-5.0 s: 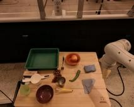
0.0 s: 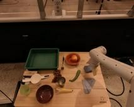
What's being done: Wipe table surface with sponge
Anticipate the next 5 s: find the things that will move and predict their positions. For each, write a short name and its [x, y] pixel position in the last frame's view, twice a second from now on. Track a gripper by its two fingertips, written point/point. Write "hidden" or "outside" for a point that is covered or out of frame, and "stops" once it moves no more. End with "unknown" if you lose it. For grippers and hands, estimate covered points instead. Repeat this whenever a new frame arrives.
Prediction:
blue sponge: [90, 68] [89, 69] [89, 70] [89, 71] [88, 71] [88, 72] [88, 73] [87, 73] [87, 74] [87, 75] [86, 75]
robot's right gripper: [95, 75]/[88, 65] [94, 75]/[87, 65] [94, 76]/[86, 66] [93, 76]/[86, 66] [93, 76]/[86, 67] [90, 73]/[88, 70] [89, 73]/[88, 72] [88, 74]/[87, 73] [86, 74]/[85, 73] [85, 75]/[84, 74] [84, 75]/[83, 74]

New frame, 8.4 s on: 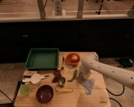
blue sponge: [85, 75] [88, 71] [84, 71] [87, 74] [87, 72] [87, 69] [85, 73] [87, 71] [90, 69] [85, 70] [88, 74]
robot's right gripper: [82, 75]/[82, 74] [85, 71]/[84, 70] [81, 71]/[80, 71] [84, 76]/[83, 75] [88, 74]/[87, 73] [85, 70]/[84, 70] [82, 74]/[81, 74] [88, 76]/[87, 75] [88, 71]/[87, 70] [83, 71]/[82, 70] [86, 75]/[85, 75]

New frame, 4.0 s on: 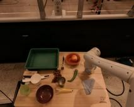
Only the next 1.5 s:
blue sponge: [90, 69] [85, 70] [88, 74] [88, 71]
robot's right gripper: [88, 71]/[87, 70] [83, 71]/[82, 70] [86, 75]/[85, 75] [88, 71]/[87, 71]

